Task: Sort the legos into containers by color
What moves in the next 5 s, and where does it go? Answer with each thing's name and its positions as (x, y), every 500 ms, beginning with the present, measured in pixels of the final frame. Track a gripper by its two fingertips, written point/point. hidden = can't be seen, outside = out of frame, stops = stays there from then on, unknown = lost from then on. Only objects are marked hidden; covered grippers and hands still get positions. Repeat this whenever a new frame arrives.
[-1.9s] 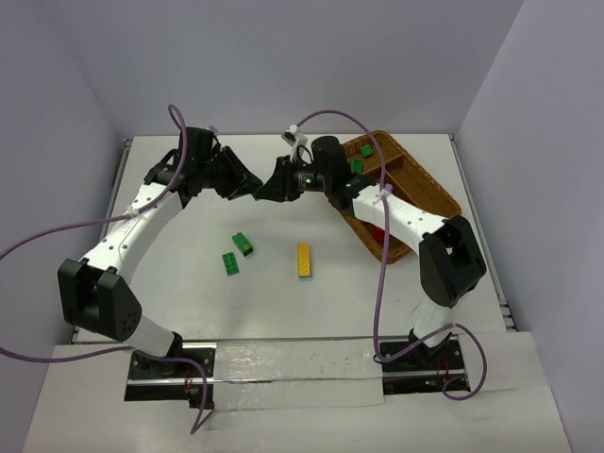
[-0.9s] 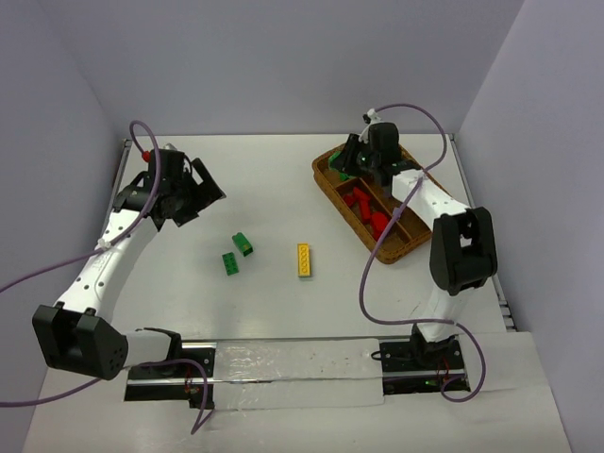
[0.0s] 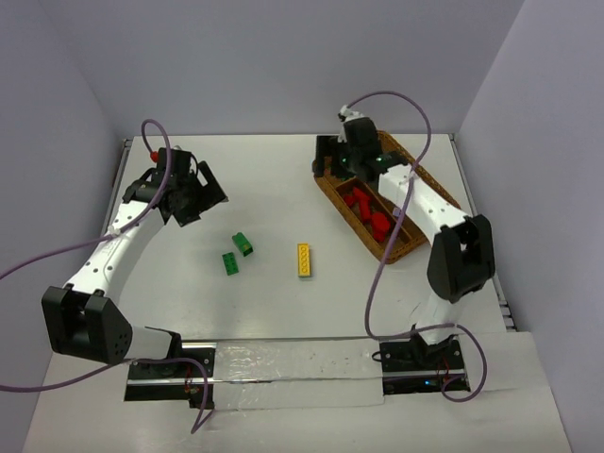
long yellow lego plate: (304, 260) (304, 260) (305, 258) (291, 239) (281, 197) (281, 193) (281, 193) (281, 193) (280, 192) (278, 188) (281, 193)
green rounded lego brick: hidden hidden hidden (288, 247) (277, 207) stops
robot's left gripper: (200, 216)/(226, 199) (202, 216)/(228, 200) (202, 216)/(227, 201) (225, 215)/(248, 205) (253, 218)/(264, 214) (259, 205)/(266, 200) (273, 205)/(279, 199) (277, 201)/(280, 196) stops
robot's right gripper: (314, 171)/(343, 171) (294, 266)/(320, 258) (299, 261)/(311, 258) (283, 234)/(292, 234) (278, 194)/(279, 198) (278, 190)/(276, 195) (278, 190)/(276, 195) (278, 191)/(276, 195) (278, 190)/(277, 195) (274, 187)/(273, 190) (270, 179)/(270, 186)

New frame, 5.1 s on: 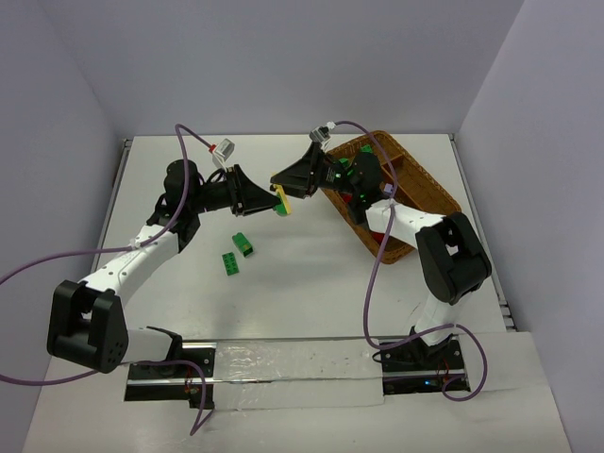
long yellow lego plate: (281, 194) (281, 194) (302, 185) (342, 183) (405, 191) hidden hidden (435, 201) stops
green rounded lego brick: (279, 206) (279, 207) (275, 211) (271, 213) (266, 211) (267, 210) (268, 210) (263, 210) (257, 207) (253, 205) (252, 206)
robot's left gripper: (277, 202)/(279, 200) (277, 203)/(279, 201) (273, 209)/(275, 206) (267, 206)/(271, 204) (262, 206)/(267, 204) (264, 206)/(269, 203) (264, 206)/(268, 203) (262, 205)/(267, 203) (248, 207)/(253, 202) stops
robot's right gripper: (270, 179)/(270, 186) (269, 184)/(269, 187) (290, 178)/(291, 182) (350, 151)/(359, 154) (422, 174)/(433, 177) (428, 184)/(438, 182) (416, 182)/(444, 176) (361, 144)/(391, 142) (264, 208)/(285, 197) (251, 221)/(266, 214) (244, 213)/(254, 208)

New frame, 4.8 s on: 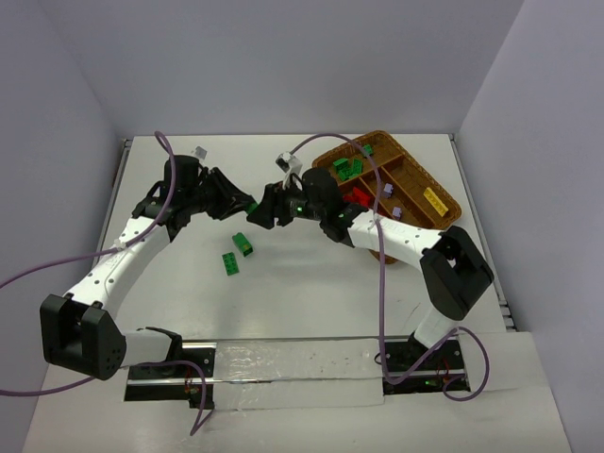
green rounded lego brick: (252, 206) hidden hidden hidden (379, 155) (375, 162) stops
green rectangular lego plate: (230, 263) (230, 263) (230, 263) (230, 263) (230, 263) (230, 263) (230, 263) (230, 263) (230, 263) hidden (309, 170)
robot's left gripper: (246, 205)/(252, 199) (244, 207)/(251, 200) (200, 194)/(224, 175) (196, 202)/(222, 184) (198, 201)/(224, 183) (197, 229)/(221, 212) (179, 249)/(200, 225) (163, 245)/(181, 218) (162, 245)/(180, 218) (164, 245)/(181, 219) (170, 241)/(188, 216)
robot's right gripper: (247, 217)/(259, 212) (245, 212)/(250, 210) (300, 190)/(306, 191) (371, 145)/(377, 148) (370, 133)/(388, 143) (323, 172)/(345, 172) (243, 267)/(259, 251) (225, 270)/(242, 257) (225, 267)/(236, 258) (234, 261)/(242, 254) (325, 167)/(335, 168)

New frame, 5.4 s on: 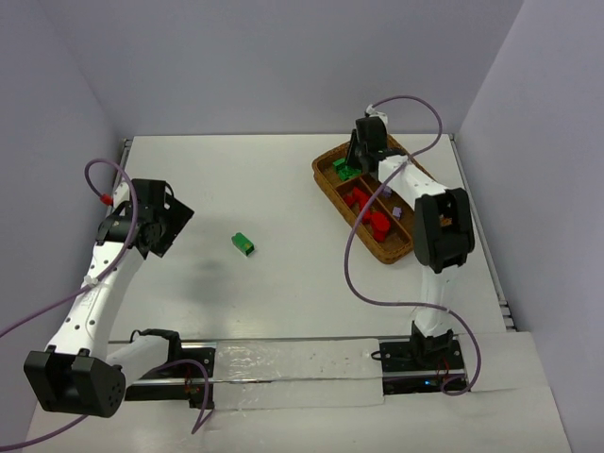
green rectangular lego plate: (348, 163) (342, 165) (335, 168) (328, 170) stops
small green square lego: (245, 247) (245, 247) (245, 247) (245, 247) hidden hidden (241, 244) (241, 243) (243, 237) (248, 224) (249, 222)
robot's left gripper: (170, 241)/(188, 216) (171, 241)/(189, 216) (170, 242)/(188, 217) (165, 244)/(183, 218) (165, 244)/(183, 219) (193, 249)/(213, 228) (228, 248)/(242, 225) (236, 247)/(245, 231) (238, 246)/(243, 235) (236, 230)/(236, 230) (216, 235)/(230, 218)
robot's right gripper: (348, 160)/(357, 162) (329, 156)/(351, 159) (252, 232)/(271, 214) (243, 258)/(259, 238) (247, 252)/(255, 243) (252, 257)/(258, 248) (251, 253)/(258, 244) (249, 253)/(256, 244) (254, 253)/(261, 244) (275, 249)/(283, 241) (324, 190)/(334, 189)

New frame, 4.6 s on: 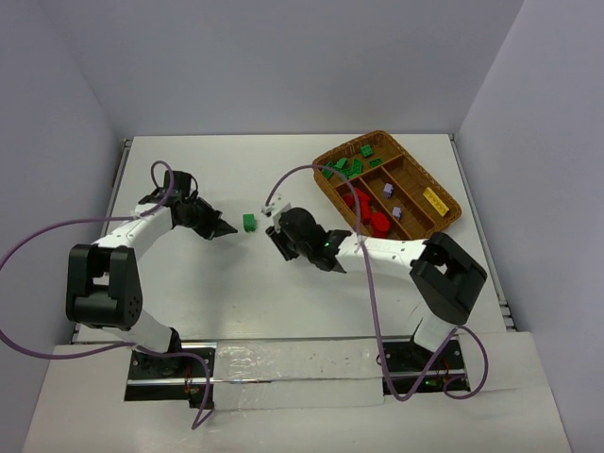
small green square lego: (249, 222) (249, 222) (249, 222) (249, 222) (249, 222) (249, 224) hidden (239, 221) stops
robot's left gripper: (236, 230)/(236, 230) (212, 235)/(230, 215) (203, 233)/(227, 215) (208, 224)/(236, 210) (234, 220)/(260, 213) (240, 228)/(256, 226) (238, 224)/(248, 223) (232, 227)/(241, 227) stops
robot's right gripper: (279, 244)/(288, 237) (331, 180)/(341, 180) (344, 151)/(358, 154) (343, 161)/(364, 166) (337, 175)/(360, 178) (333, 179)/(356, 183) (321, 173)/(342, 176) (259, 202)/(276, 202) (250, 205)/(264, 210) (238, 214)/(252, 219) (229, 210)/(238, 214)

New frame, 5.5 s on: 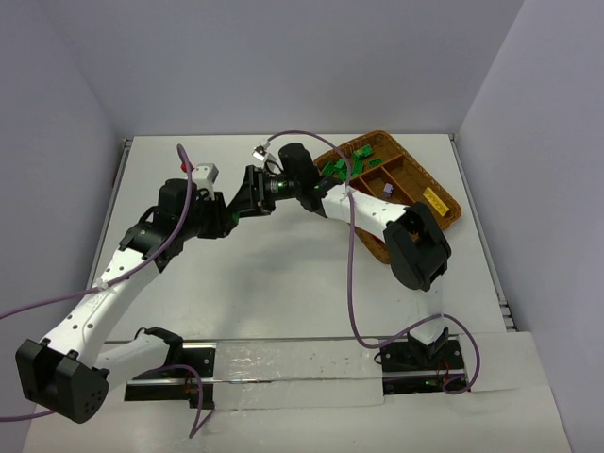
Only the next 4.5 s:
small green square lego: (234, 217) (232, 215) (232, 213) (232, 214) (232, 215) (234, 210) (237, 204) hidden hidden (363, 151)
robot's left gripper: (225, 222)/(235, 222) (224, 219)/(233, 220) (224, 219)/(233, 219) (223, 219)/(233, 220) (223, 220)/(233, 220) (225, 220)/(234, 220) (228, 224)/(238, 225) (232, 223)/(241, 223) (248, 210)/(258, 208) (259, 212)/(269, 210)
robot's right gripper: (226, 212)/(235, 216) (225, 213)/(235, 216) (222, 205)/(228, 208) (221, 208)/(230, 212) (223, 212)/(229, 214) (227, 209)/(232, 213) (241, 201)/(247, 204) (343, 158)/(353, 160) (370, 144)/(381, 147) (364, 138)/(378, 142)

